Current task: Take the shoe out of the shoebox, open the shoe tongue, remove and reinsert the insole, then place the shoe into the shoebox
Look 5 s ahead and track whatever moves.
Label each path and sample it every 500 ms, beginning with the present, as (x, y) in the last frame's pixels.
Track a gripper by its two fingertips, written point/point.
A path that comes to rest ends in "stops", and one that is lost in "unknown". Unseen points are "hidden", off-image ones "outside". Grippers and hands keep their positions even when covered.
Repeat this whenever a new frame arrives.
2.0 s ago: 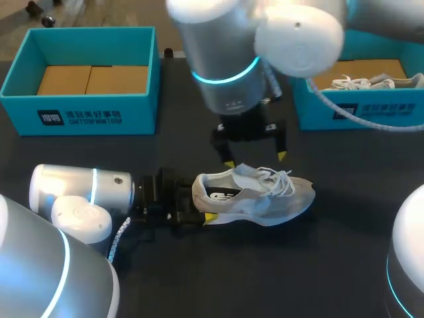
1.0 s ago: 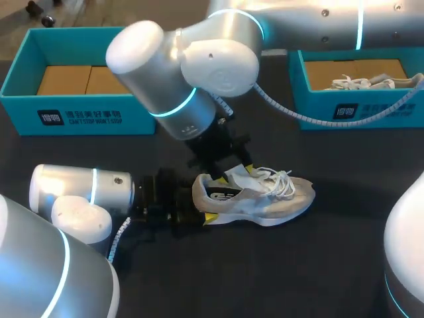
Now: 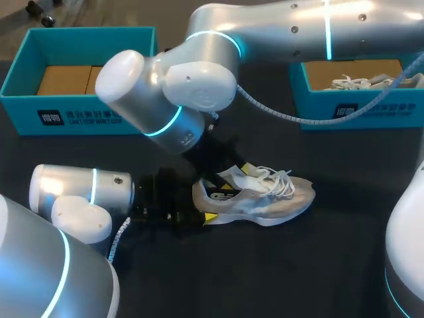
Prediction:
robot's right gripper: (233, 187)/(245, 175) (232, 191)/(242, 182) (242, 183)/(242, 182) (256, 168)/(257, 167) (282, 155)/(283, 155) (295, 160)/(301, 161) (274, 161)/(308, 164) (262, 157)/(301, 159) (261, 159)/(300, 160) (244, 168)/(282, 163) (249, 176)/(271, 173)

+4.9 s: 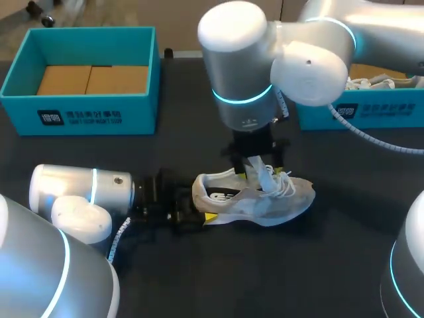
robot's right gripper: (247, 178)/(274, 173) (269, 171)/(270, 171) (296, 174)/(298, 175) (308, 183)/(309, 183) (304, 186)/(327, 190) (290, 161)/(327, 164) (273, 138)/(310, 129) (248, 144)/(278, 120) (254, 163)/(264, 142) (249, 167)/(249, 167) (243, 172)/(243, 172)

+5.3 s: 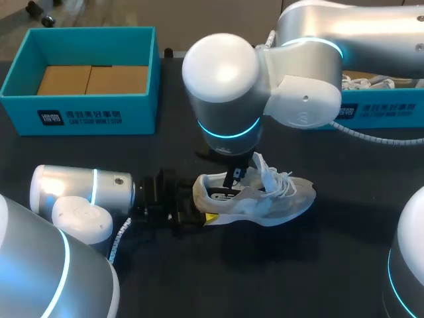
black insole with white logo: (252, 199) (252, 199) (252, 199) (252, 199) (252, 199) (252, 199) (252, 197) (252, 192) (247, 185) (236, 183) (230, 182)
robot's right gripper: (242, 173)/(242, 173) (238, 184)/(238, 184) (240, 195)/(240, 195) (240, 193)/(240, 191) (240, 197)/(241, 187) (239, 202)/(240, 196) (241, 199)/(241, 198) (246, 183)/(246, 183) (245, 171)/(245, 171) (227, 170)/(227, 170) (217, 173)/(216, 165)

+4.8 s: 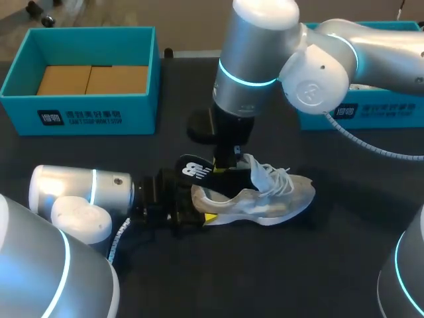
black insole with white logo: (229, 182) (231, 182) (231, 182) (231, 182) (231, 182) (231, 182) (231, 182) (231, 182) (228, 176) (220, 156) (216, 136)
robot's right gripper: (218, 171)/(218, 170) (220, 172)/(219, 153) (220, 176)/(219, 149) (221, 169)/(219, 150) (223, 177)/(219, 164) (223, 182)/(217, 173) (219, 185)/(215, 179) (217, 185)/(214, 182) (211, 177)/(210, 177) (199, 150)/(198, 149) (196, 125)/(196, 124)

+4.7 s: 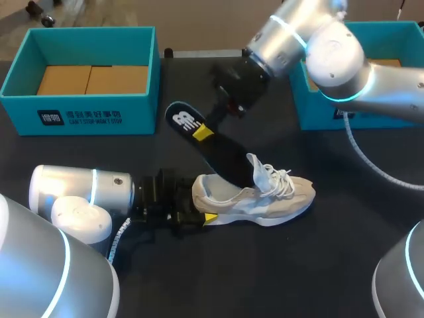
black insole with white logo: (217, 148) (216, 128) (214, 111) (207, 95) (201, 67) (209, 53) (219, 53) (243, 61) (270, 80) (269, 105) (264, 111)
robot's right gripper: (196, 139)/(196, 139) (196, 111)/(196, 110) (197, 100)/(197, 100) (189, 76)/(189, 76) (185, 43)/(185, 42) (196, 27)/(196, 27) (198, 27)/(198, 27) (228, 34)/(228, 34) (250, 51)/(250, 50) (251, 78)/(250, 78) (242, 87)/(242, 87)

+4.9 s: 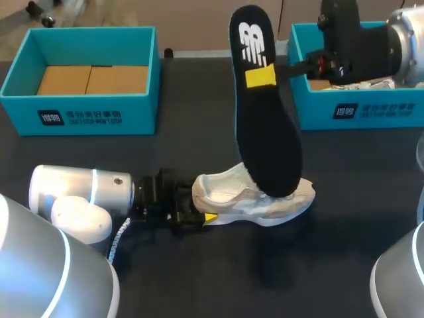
black insole with white logo: (264, 107) (262, 126) (259, 142) (255, 143) (251, 146) stops
robot's left gripper: (212, 190)/(217, 216) (212, 190)/(217, 216) (212, 190)/(217, 216) (212, 190)/(217, 216) (212, 190)/(217, 216) (212, 191)/(215, 219) (205, 189)/(206, 217) (201, 186)/(202, 214) (196, 183)/(197, 210) (196, 175)/(197, 202) (196, 166)/(198, 196)
robot's right gripper: (246, 81)/(246, 81) (239, 107)/(239, 107) (242, 114)/(242, 114) (236, 117)/(236, 117) stops

